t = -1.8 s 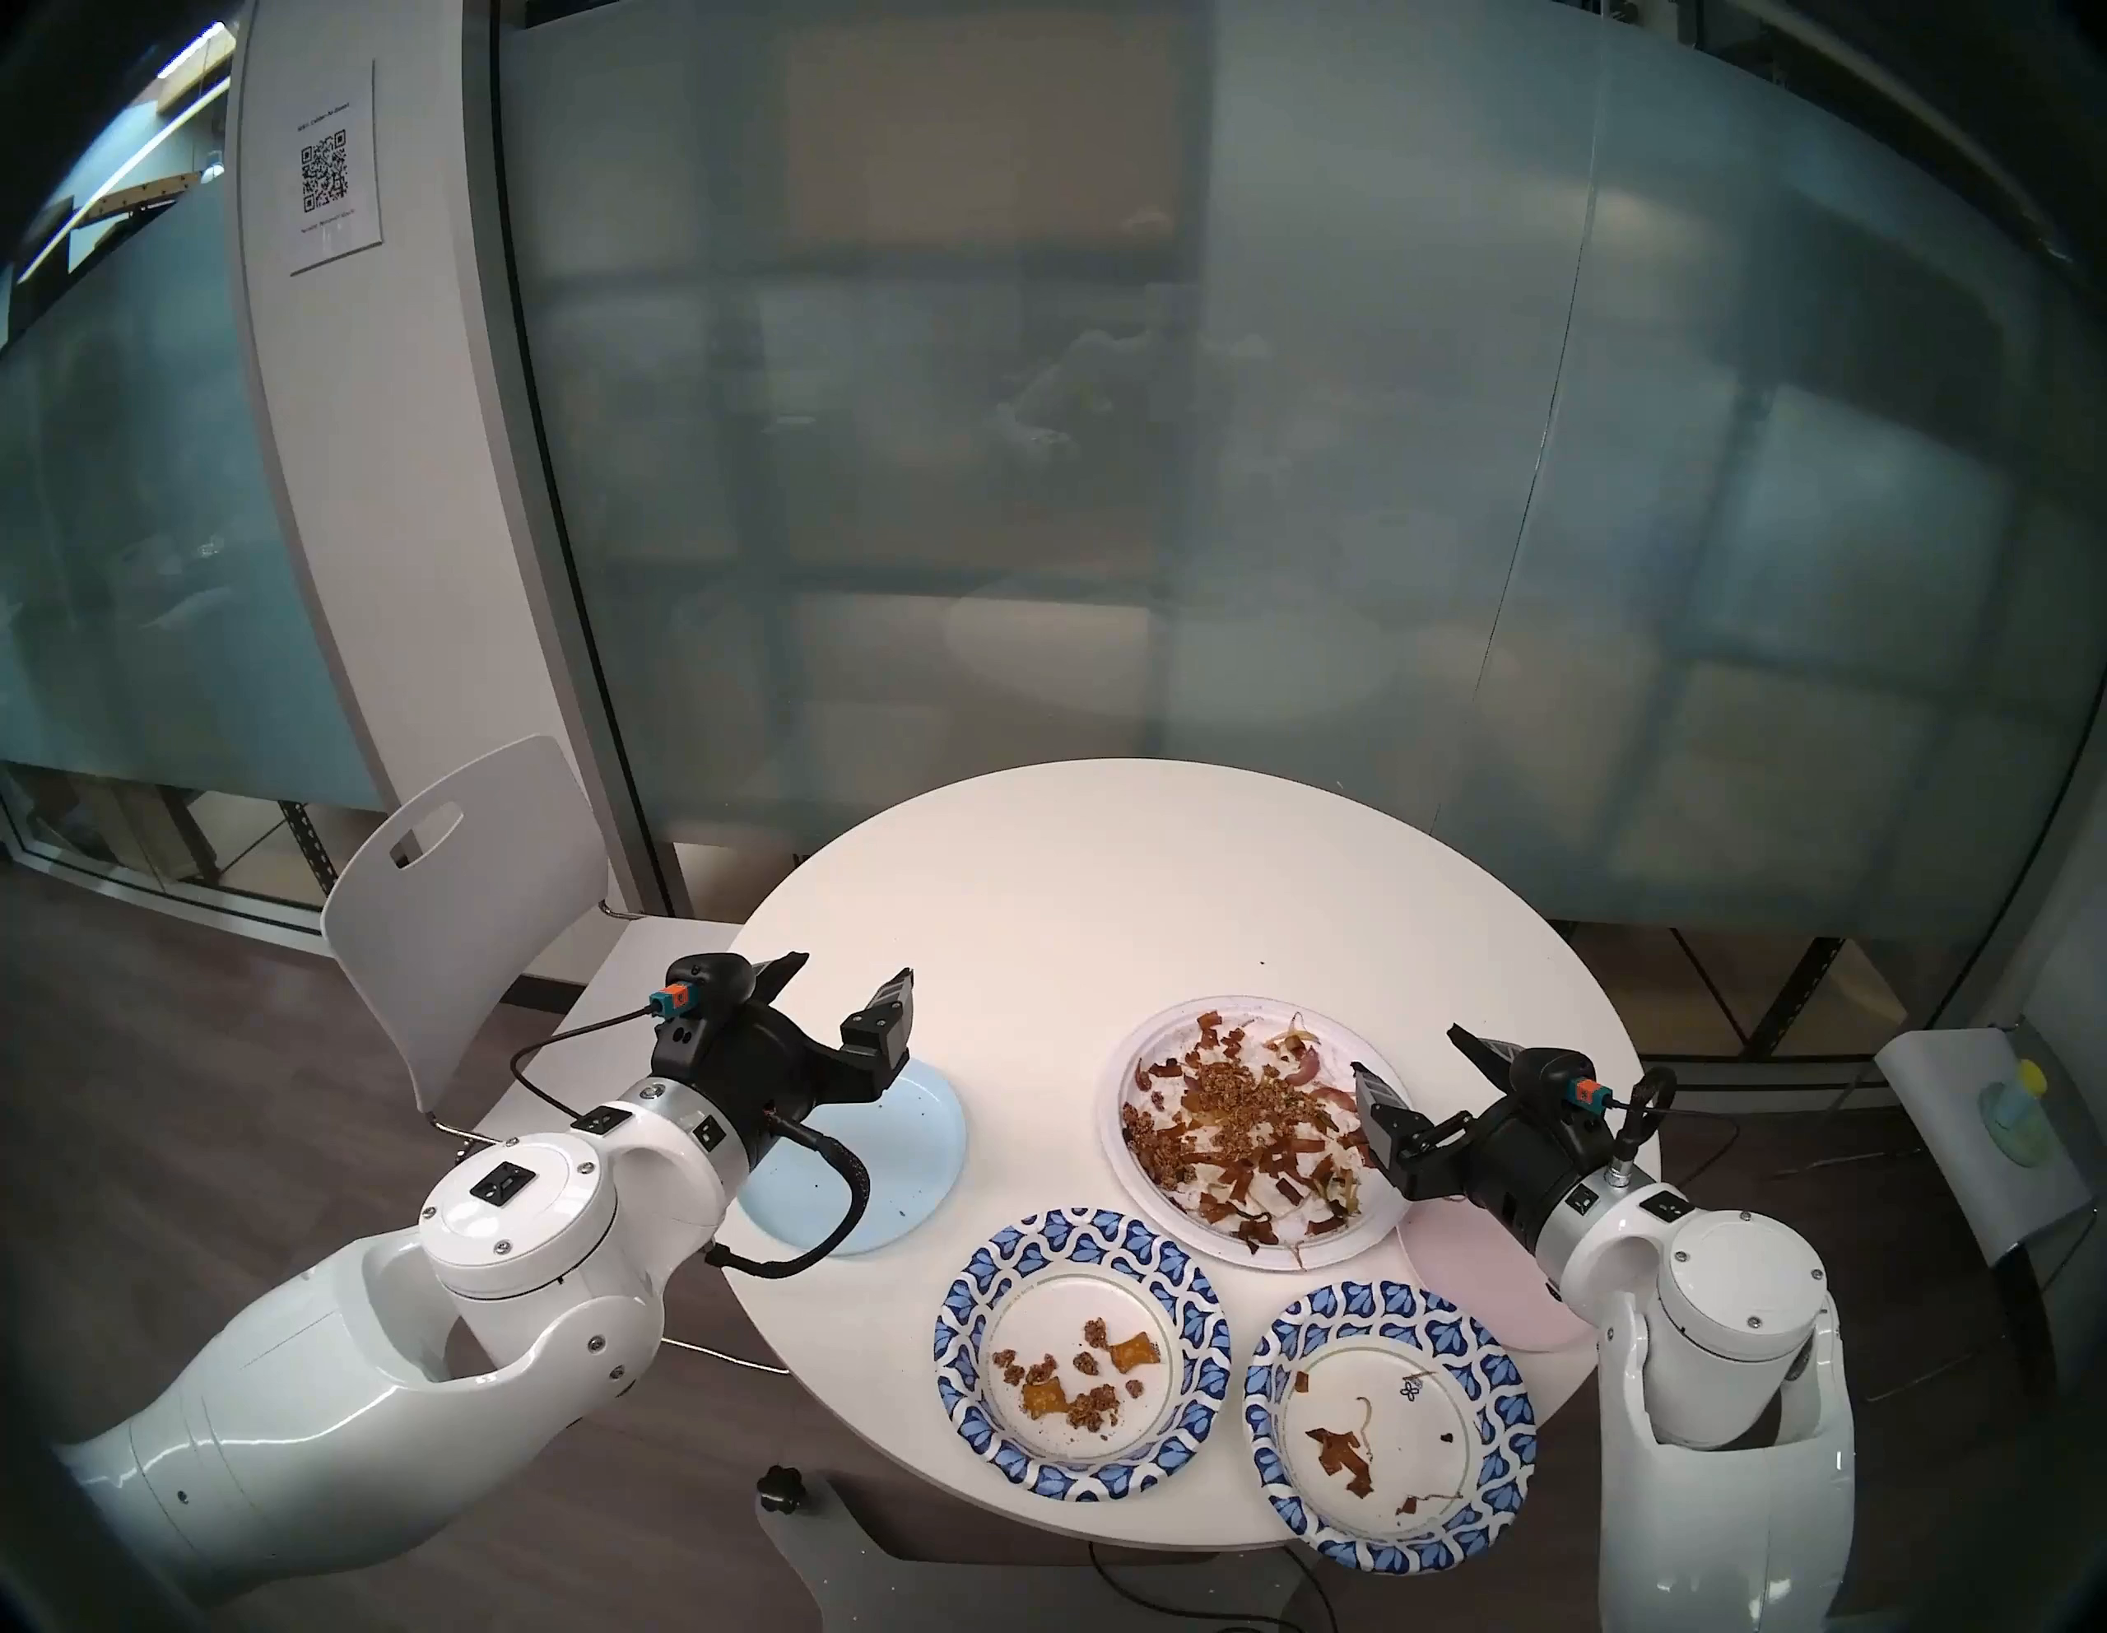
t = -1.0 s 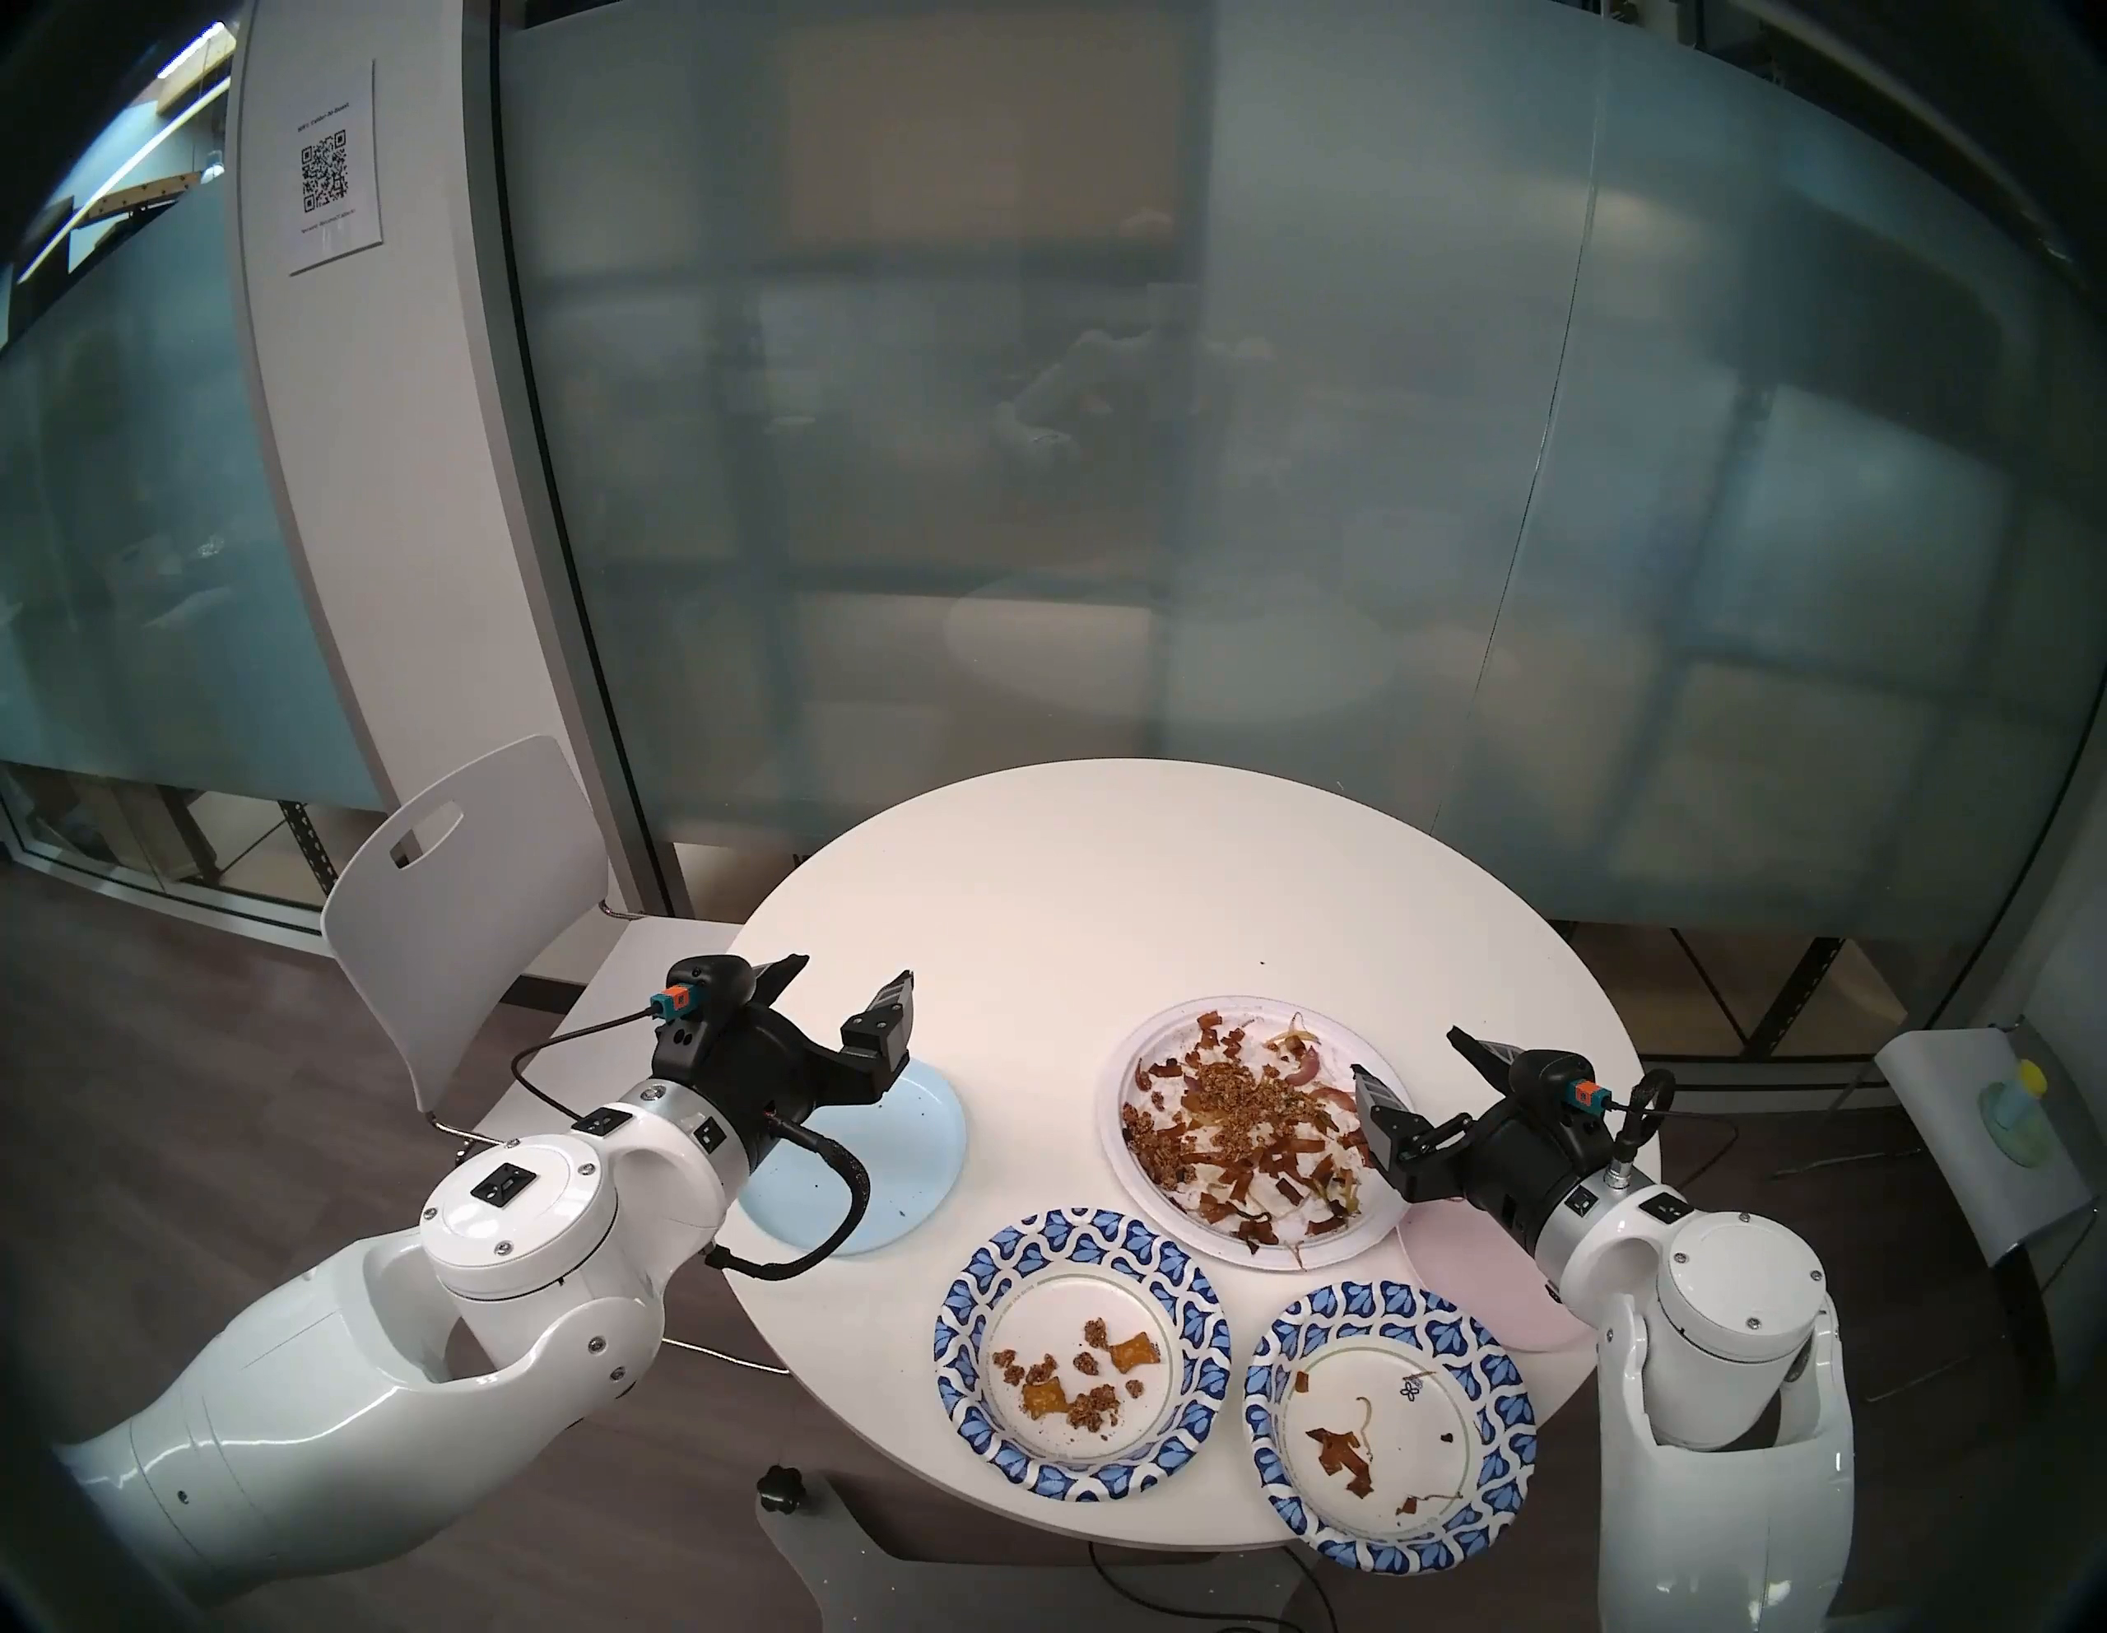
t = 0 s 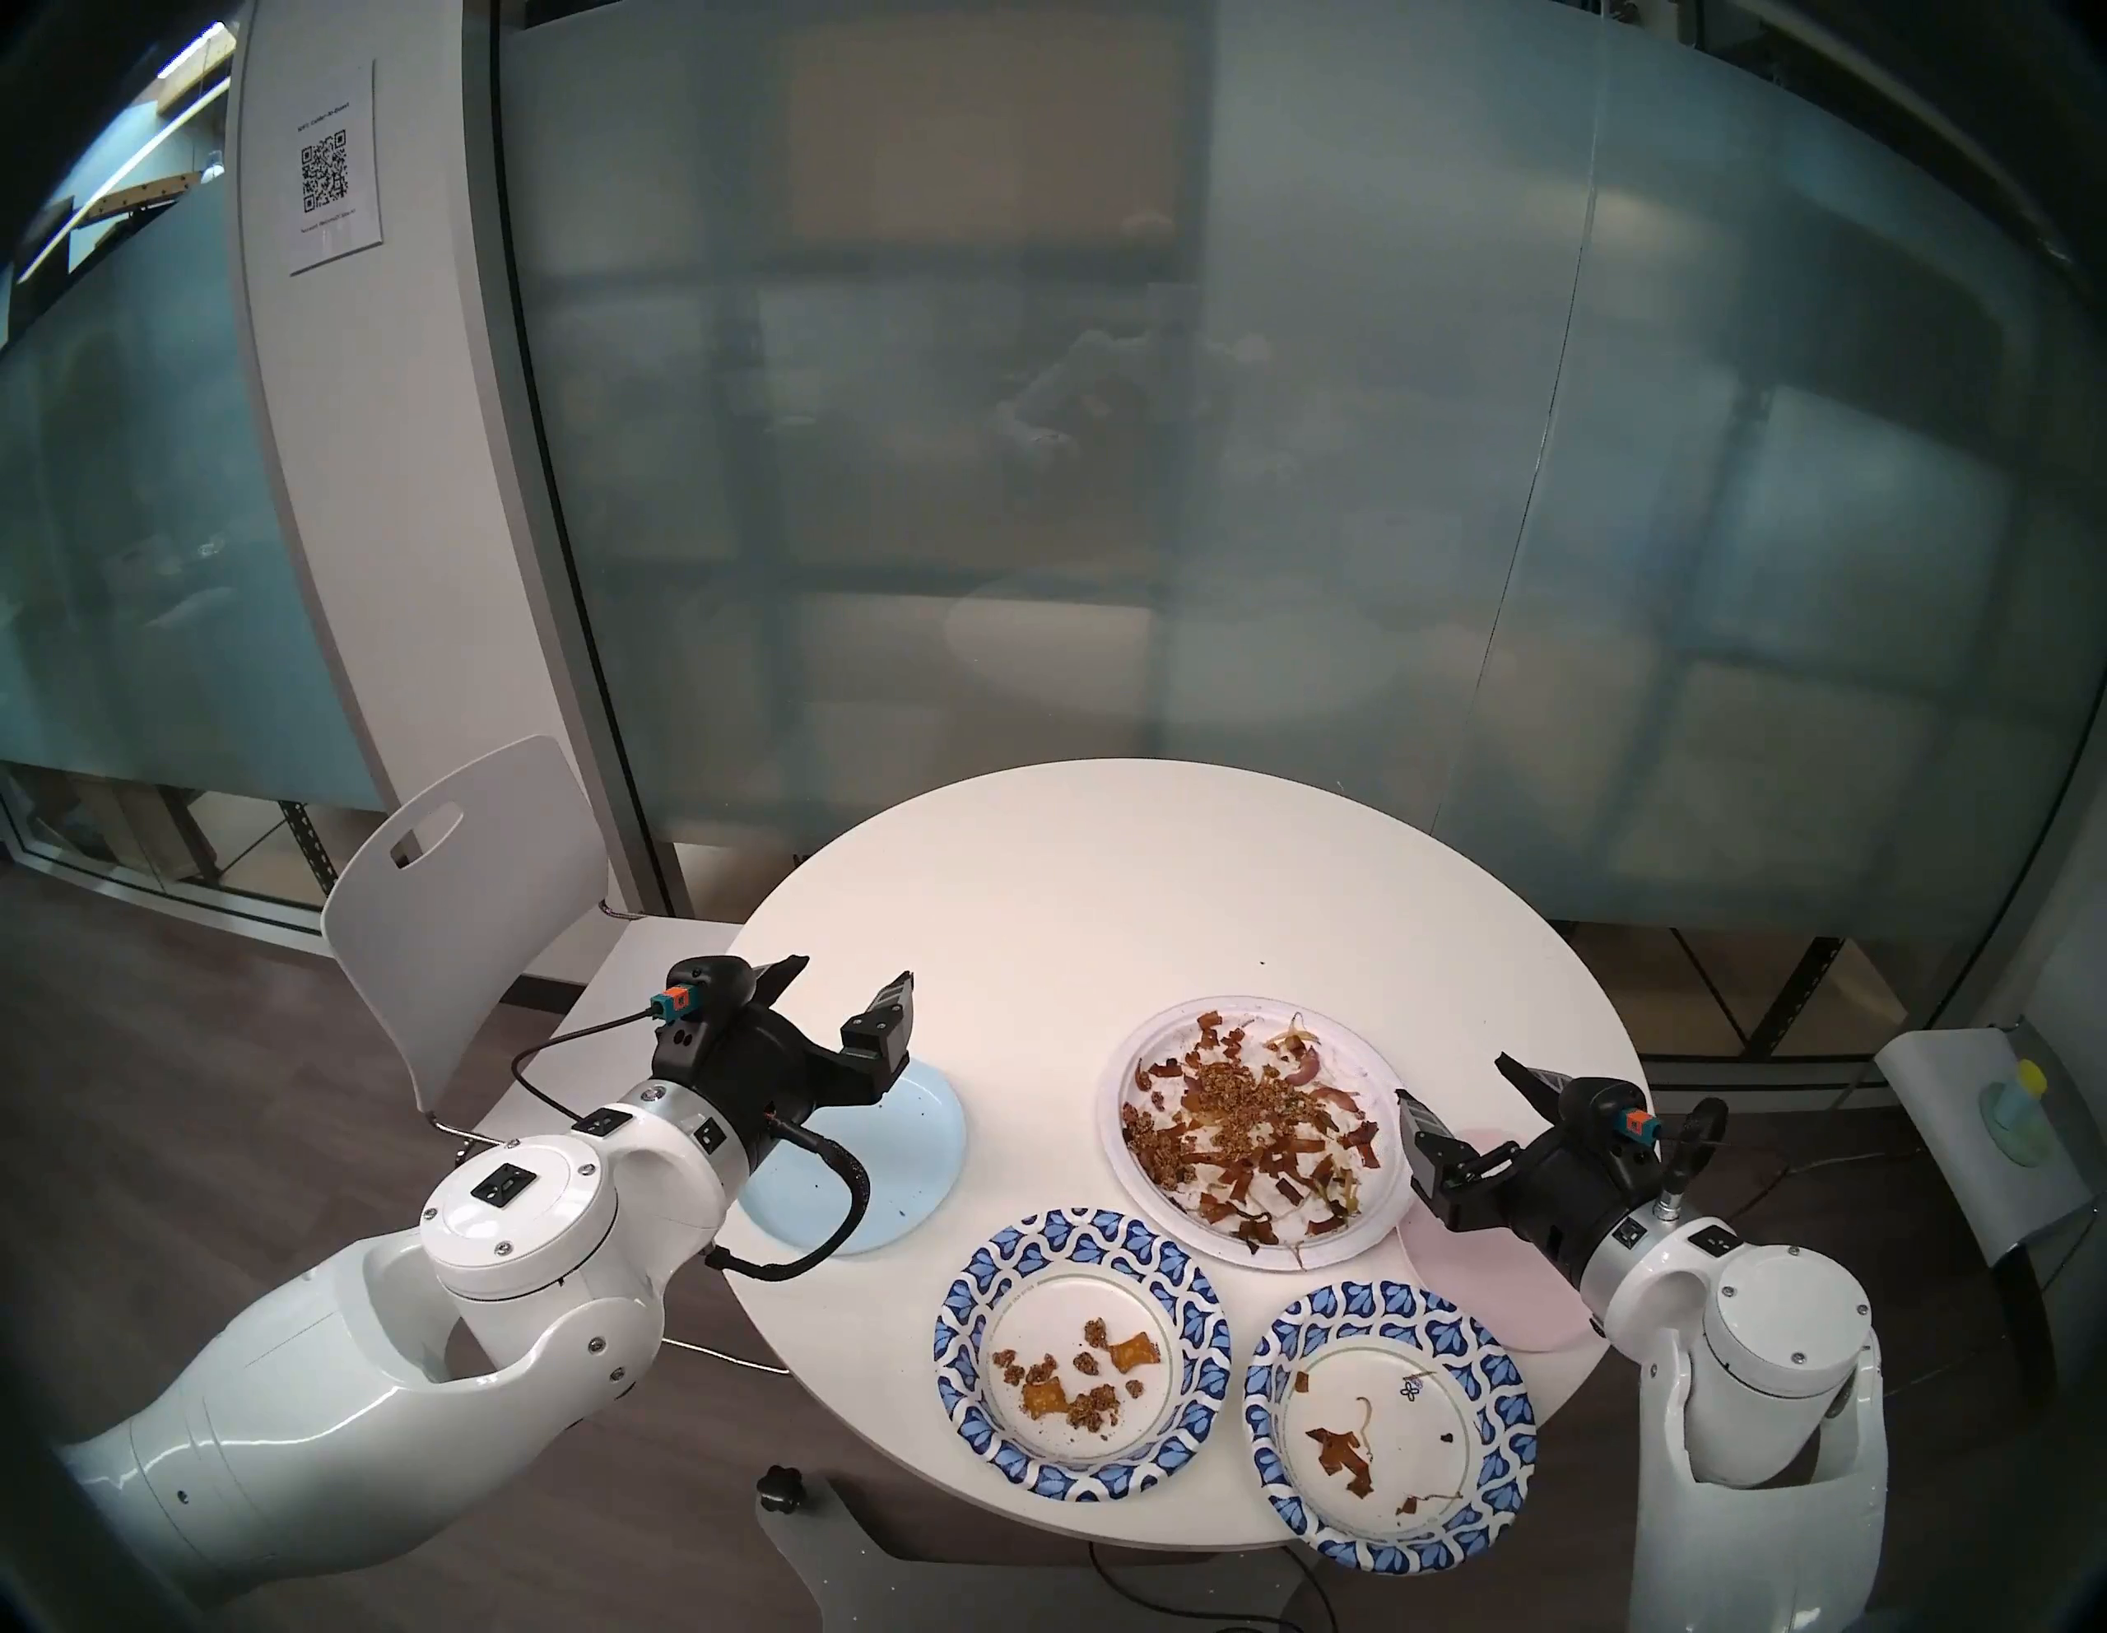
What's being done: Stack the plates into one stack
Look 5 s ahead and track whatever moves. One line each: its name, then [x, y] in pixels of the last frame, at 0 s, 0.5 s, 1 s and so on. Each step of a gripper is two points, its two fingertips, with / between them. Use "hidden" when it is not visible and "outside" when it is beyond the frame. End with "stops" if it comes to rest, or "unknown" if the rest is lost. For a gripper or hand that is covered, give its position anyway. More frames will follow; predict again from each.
robot's right gripper: [1498, 1069]/[1401, 1094] [1591, 1139]/[1490, 1155] [1651, 1203]/[1553, 1214] [1666, 1234]/[1575, 1240] [1645, 1231]/[1561, 1232] [1645, 1225]/[1562, 1228] [1640, 1232]/[1560, 1233] [1635, 1226]/[1557, 1227] [1604, 1221]/[1573, 1221] [1615, 1224]/[1612, 1223] [1654, 1243]/[1651, 1242]

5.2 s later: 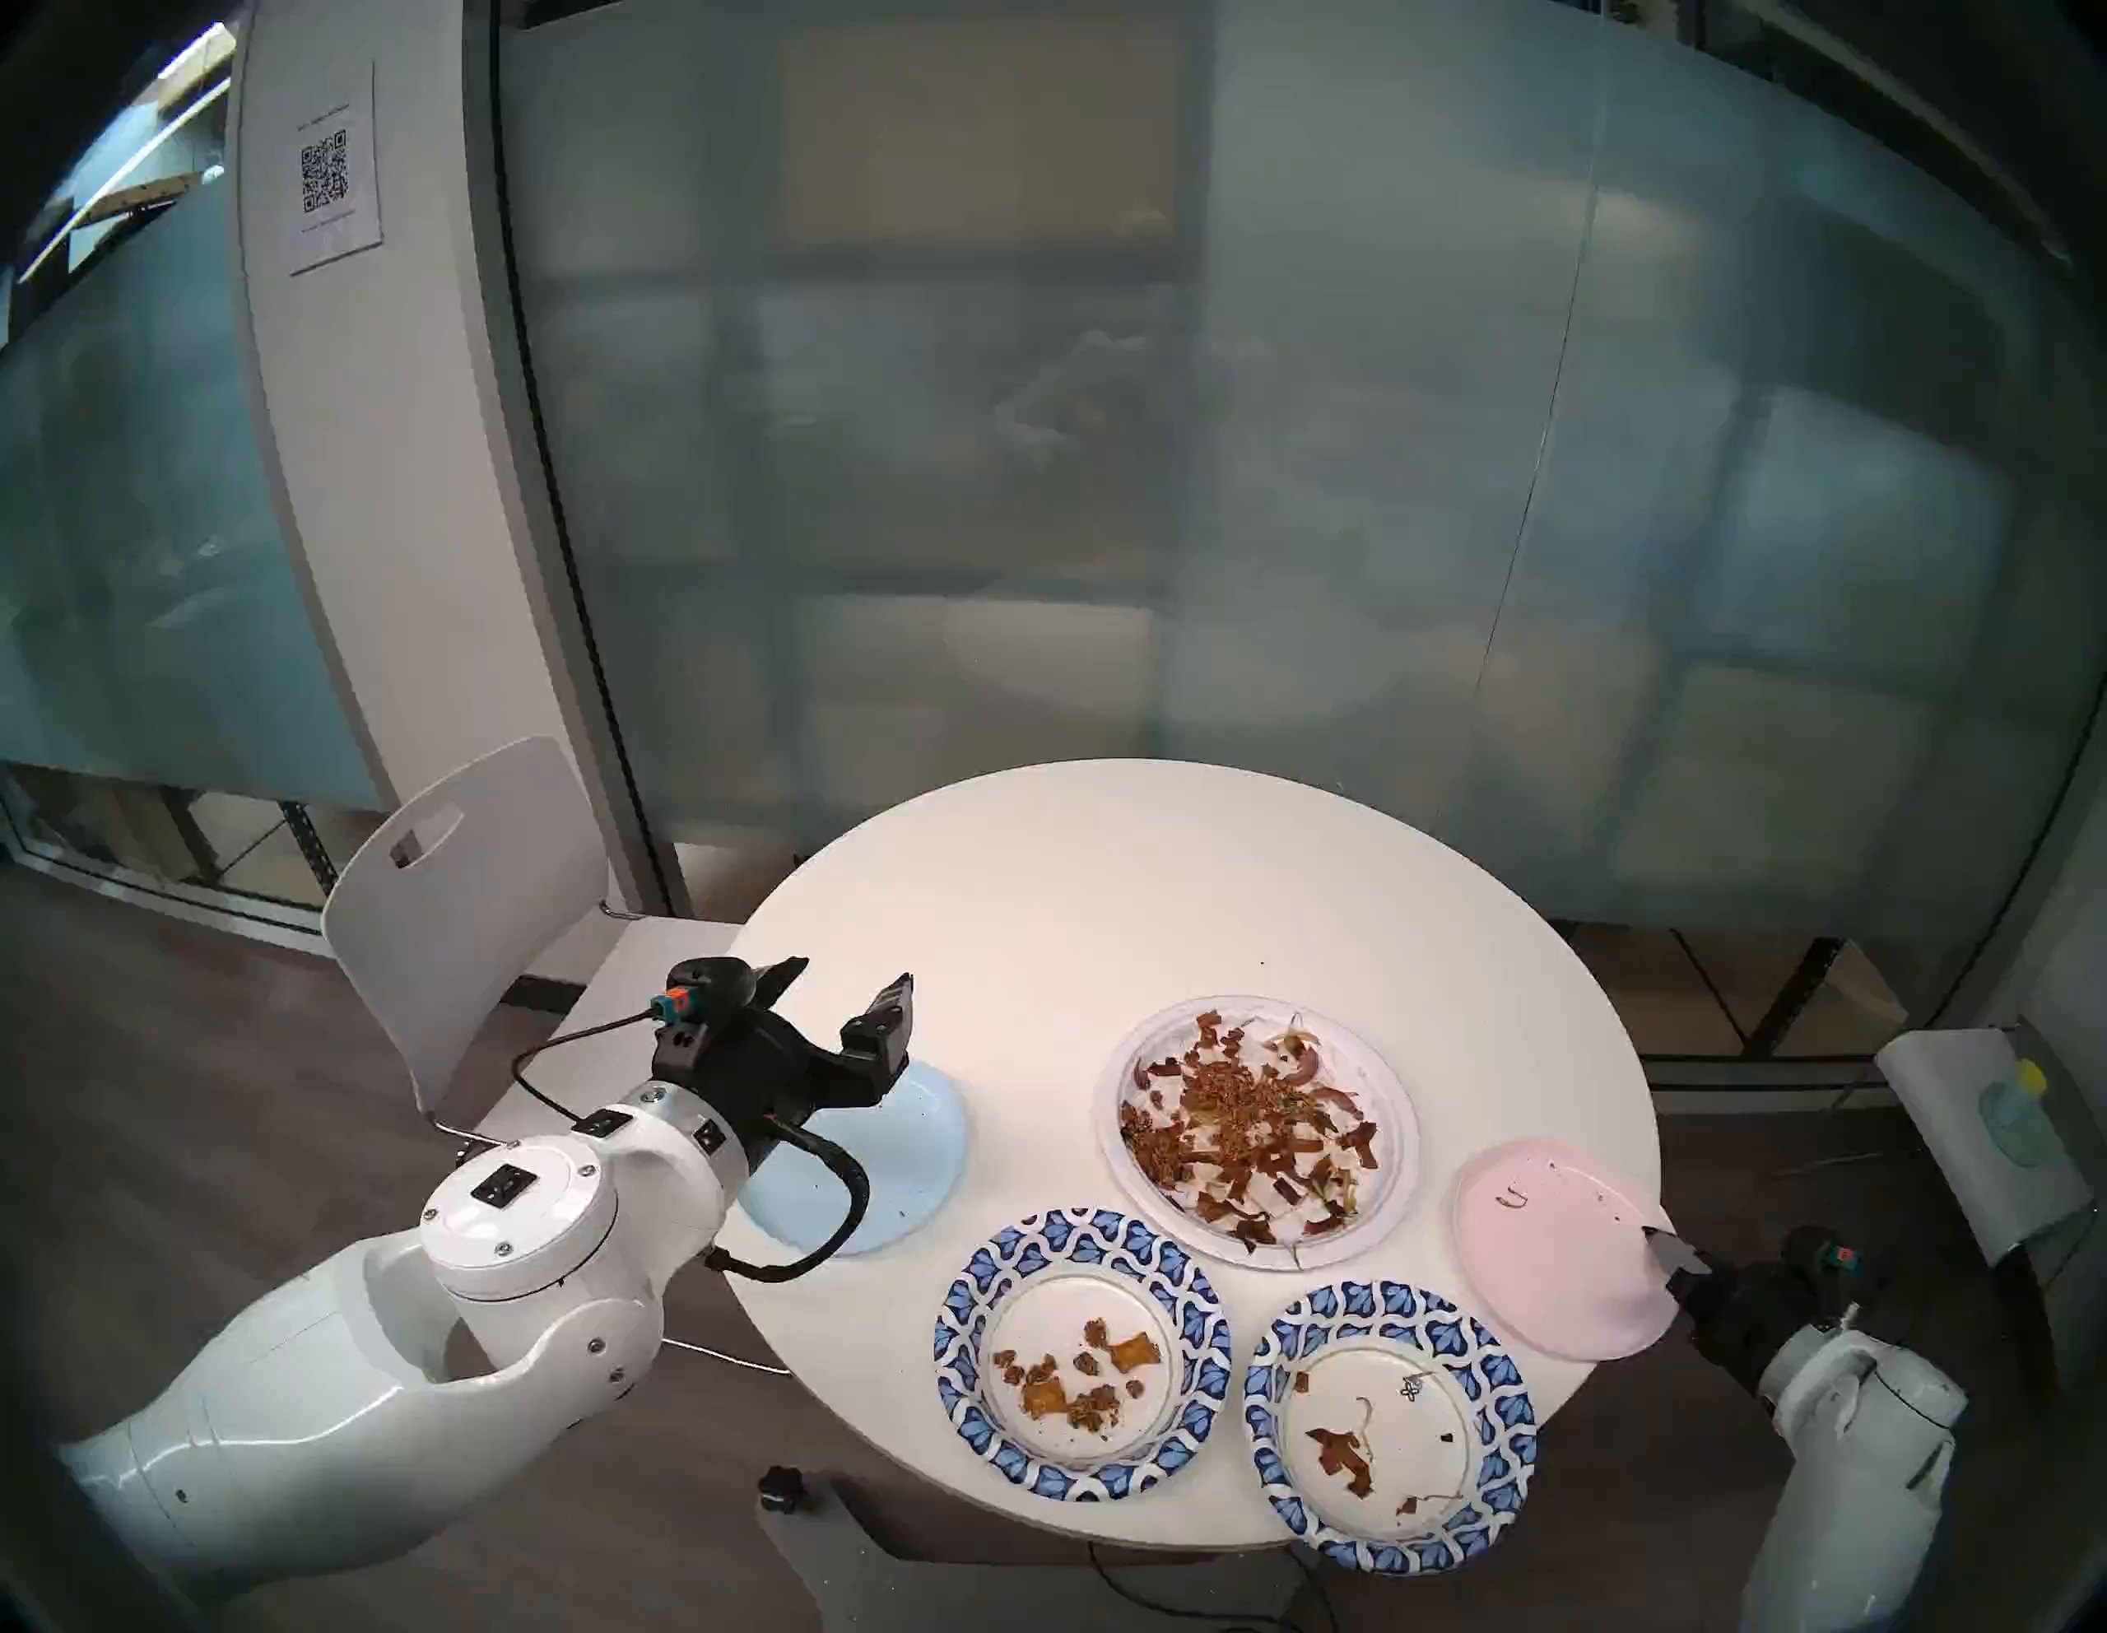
small pink plate: [1564, 1251] [1551, 1198] [1537, 1146] [1452, 1101] [1365, 1097] [1317, 1107] [1300, 1118] [1284, 1128] stops
robot's left gripper: [804, 961]/[905, 974] [804, 961]/[905, 974] [804, 961]/[905, 974] [804, 961]/[905, 974] [804, 961]/[905, 974] [804, 961]/[905, 974] [804, 961]/[905, 974] [804, 961]/[905, 974] [802, 962]/[902, 974] [755, 992]/[848, 1010] [699, 1039]/[787, 1059]
robot's right gripper: [1649, 1233]/[1647, 1232] [1656, 1176]/[1654, 1175] [1620, 1118]/[1618, 1117] [1518, 1059]/[1516, 1058] [1445, 1057]/[1443, 1056] [1376, 1072]/[1374, 1072] [1360, 1074]/[1354, 1073] [1394, 1060]/[1350, 1060] [1463, 1063]/[1402, 1072] [1502, 1085]/[1427, 1095] [1502, 1081]/[1426, 1091]

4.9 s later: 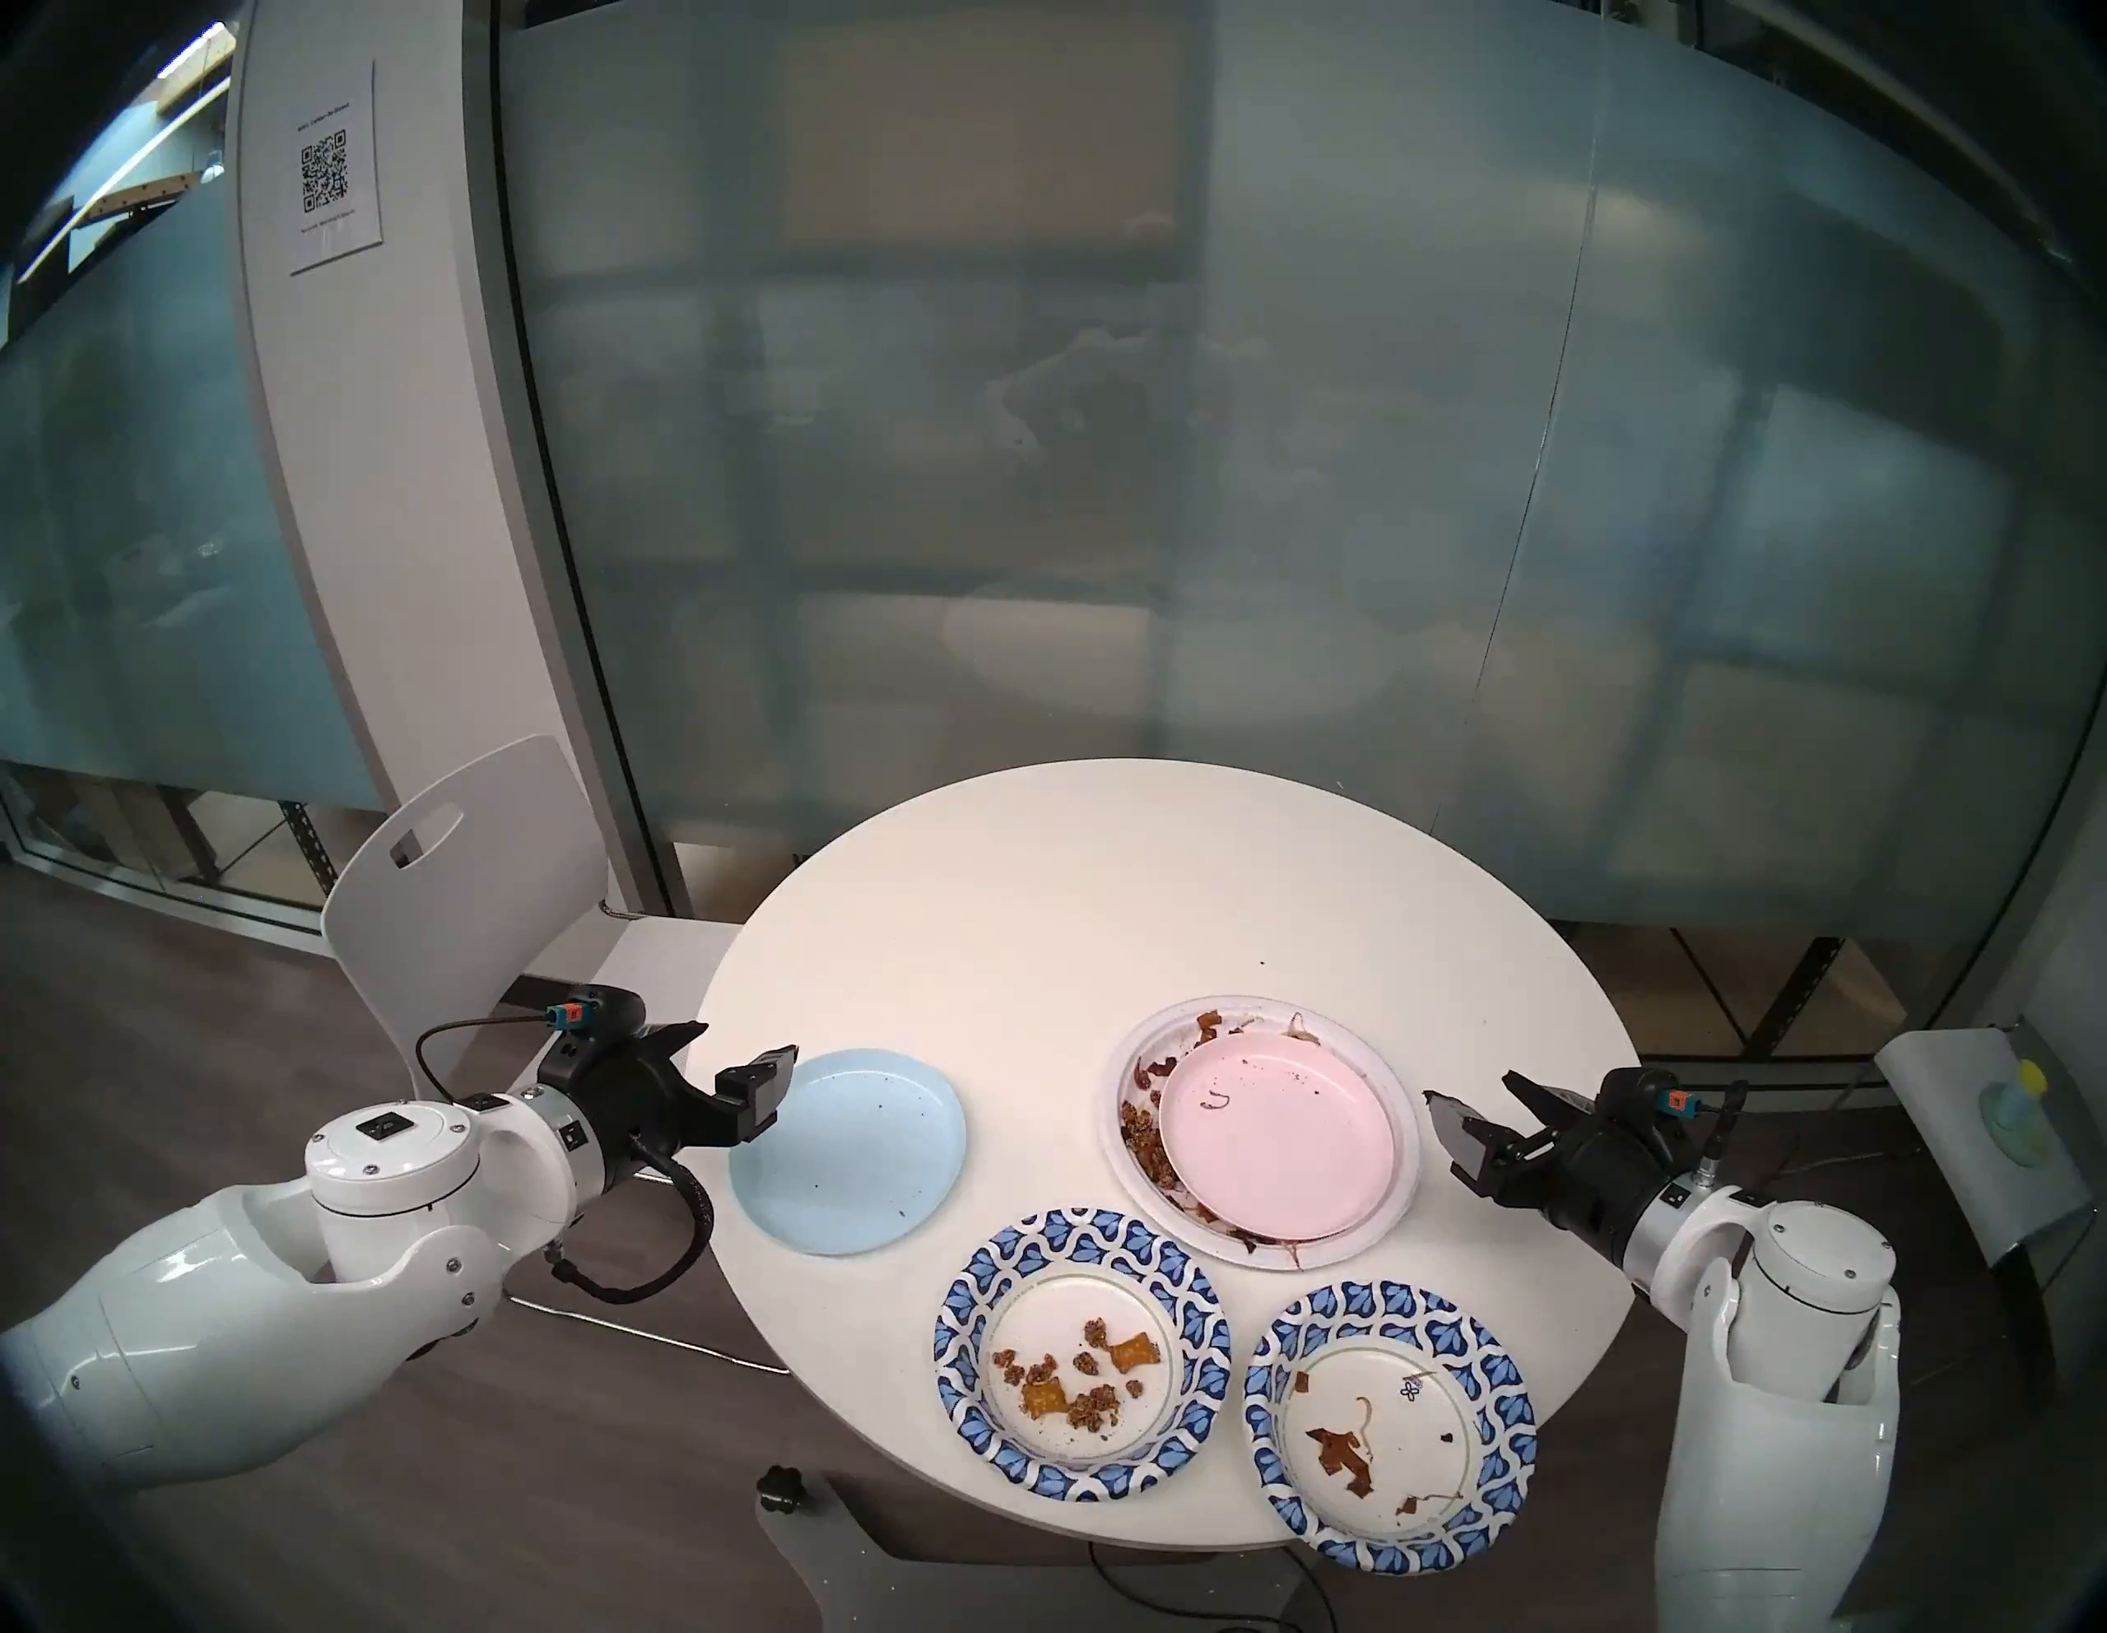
light blue plate: [849, 1152] [849, 1152] [849, 1152] [851, 1153] [855, 1154] [858, 1155] [854, 1153] [847, 1139] [868, 1121] [879, 1097] [947, 1068]
robot's left gripper: [702, 1028]/[790, 1047] [705, 1090]/[790, 1112] [706, 1108]/[790, 1134] [714, 1111]/[797, 1142] [719, 1115]/[790, 1143] [737, 1122]/[778, 1137] [754, 1124]/[760, 1126] [742, 1105]/[748, 1105] [775, 1070]/[778, 1070] [762, 1055]/[766, 1054] [810, 1011]/[814, 1010]

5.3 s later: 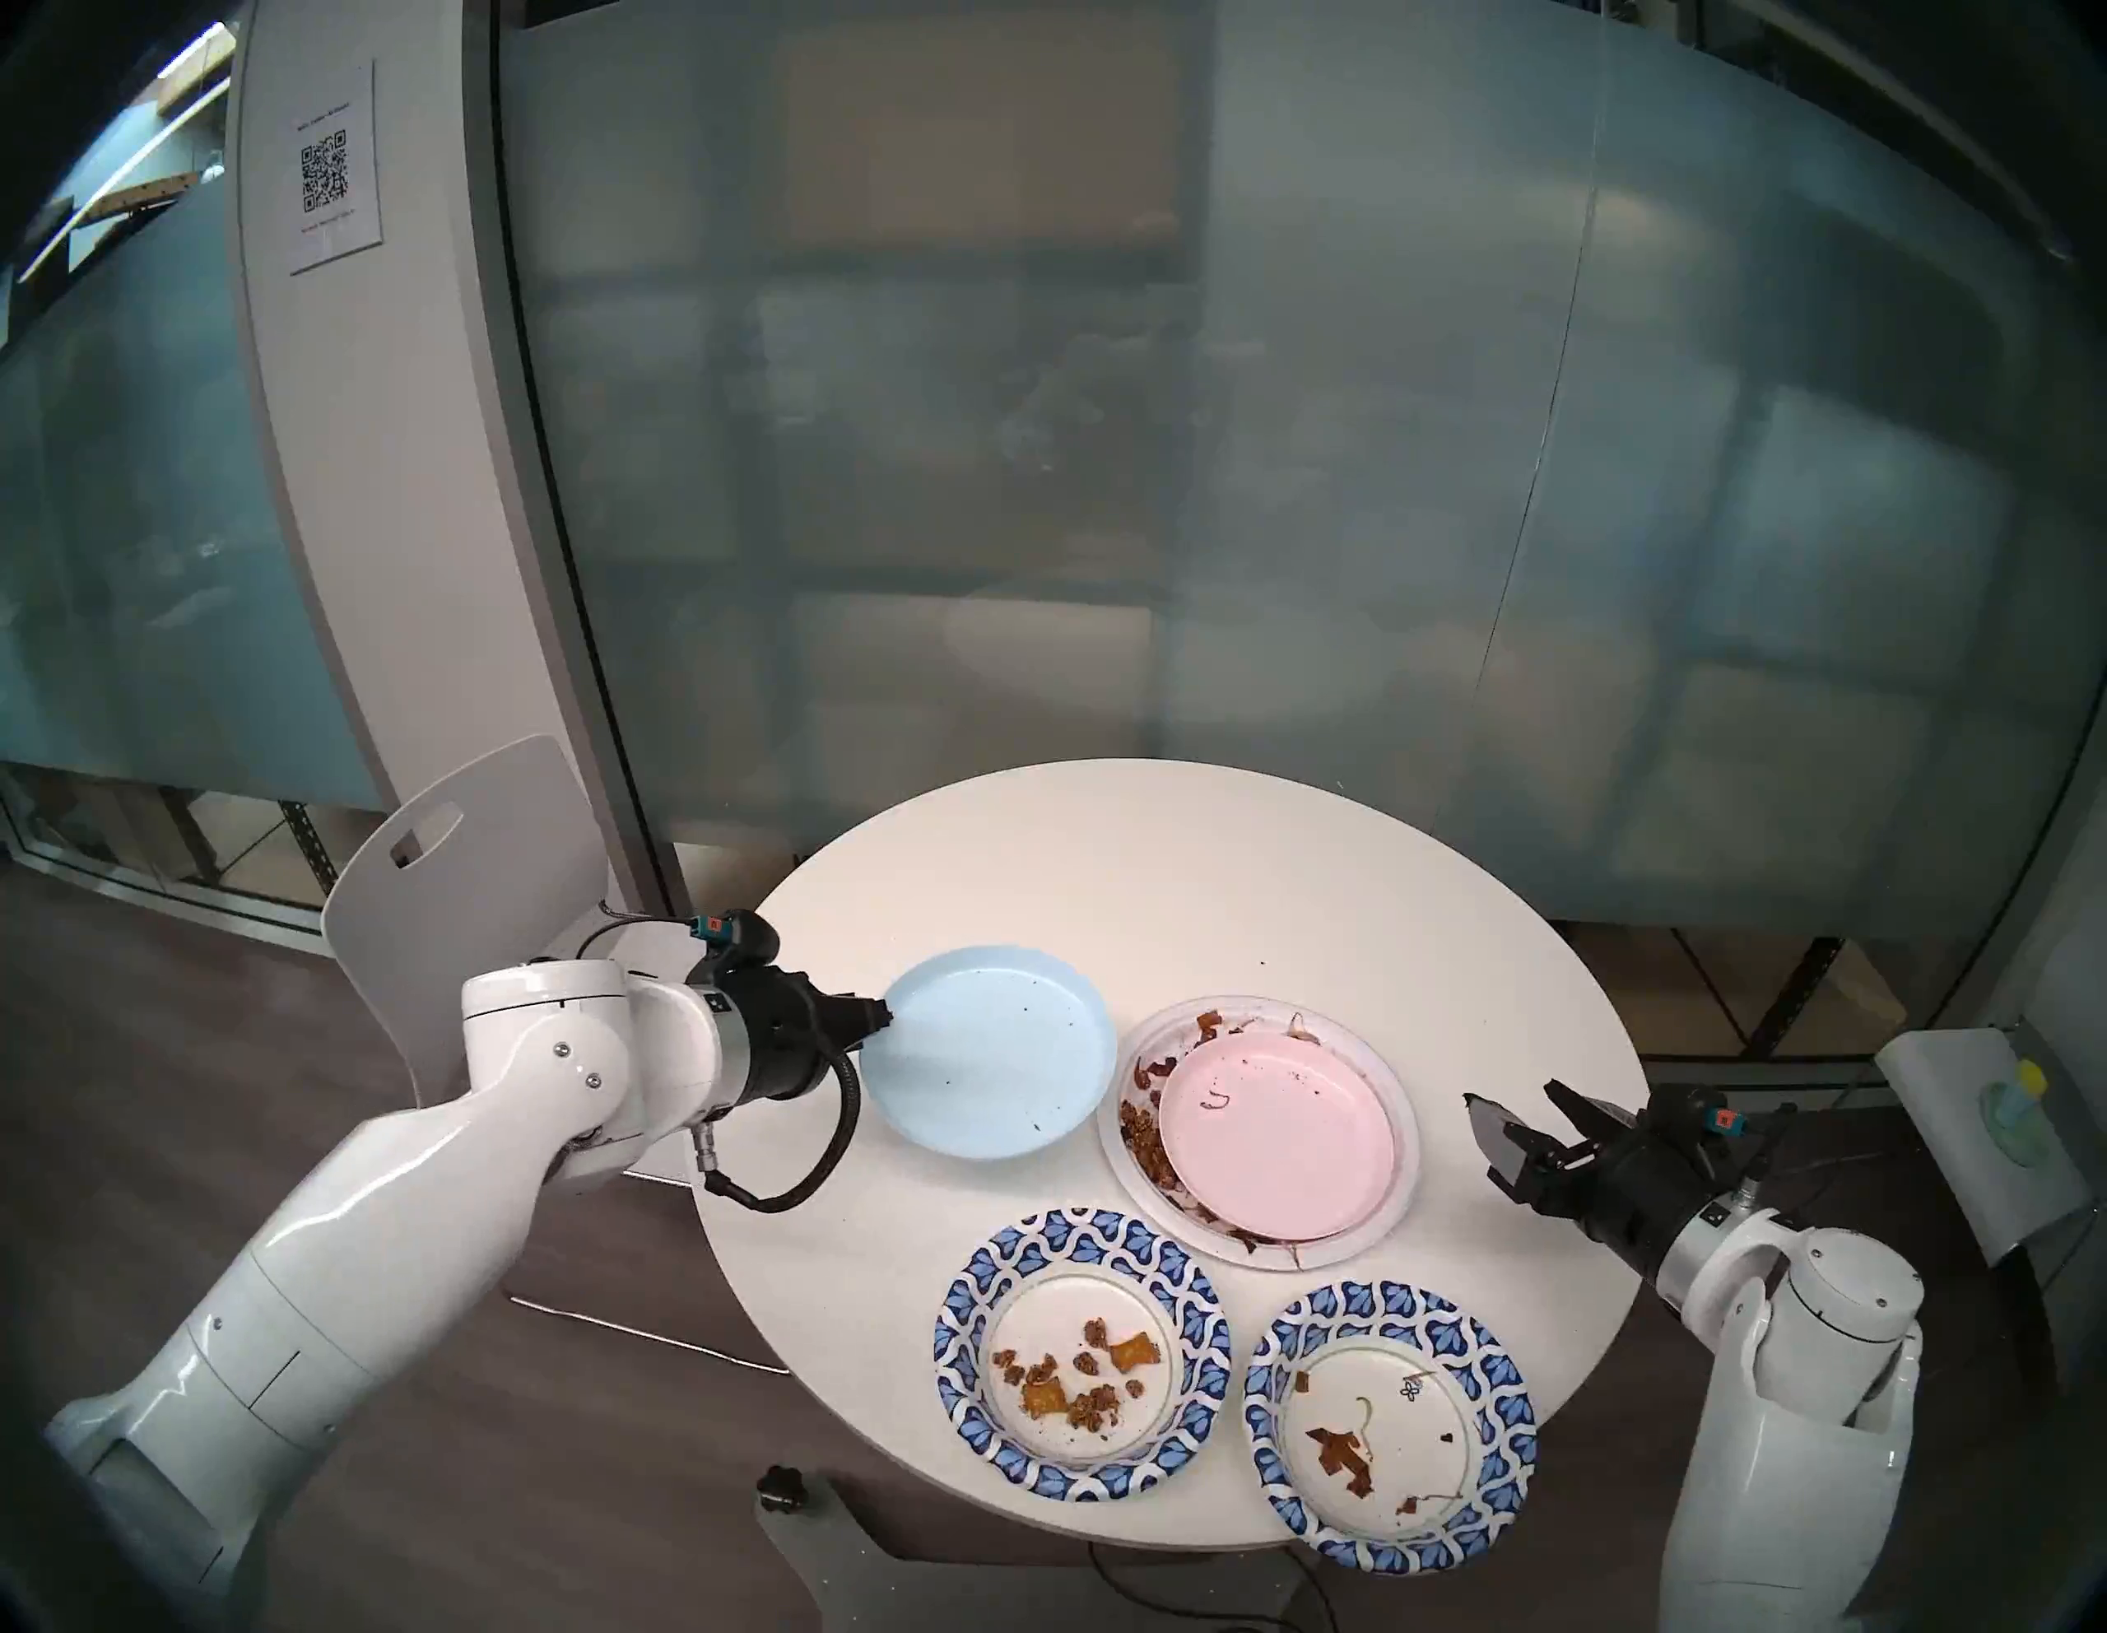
light blue plate: [988, 1050] [1122, 1055] [1213, 1068] [1270, 1084] [1295, 1088] [1294, 1094] [1284, 1098] [1283, 1105] [1278, 1117] stops
robot's left gripper: [891, 1013]/[895, 1012] [1020, 1007]/[1023, 1006] [1103, 1017]/[1107, 1017] [1168, 1029]/[1171, 1029] [1195, 1026]/[1199, 1026] [1195, 1028]/[1200, 1029] [1192, 1027]/[1196, 1028] [1198, 1027]/[1209, 1030] [1183, 1025]/[1213, 1036] [1160, 962]/[1239, 995] [1083, 894]/[1182, 919]
robot's right gripper: [1545, 1093]/[1468, 1098] [1587, 1114]/[1508, 1118] [1637, 1141]/[1557, 1143] [1671, 1159]/[1592, 1160] [1682, 1167]/[1604, 1168] [1681, 1154]/[1604, 1156] [1680, 1147]/[1603, 1149] [1677, 1141]/[1601, 1143] [1675, 1135]/[1599, 1136] [1663, 1130]/[1587, 1132] [1616, 1152]/[1543, 1163]

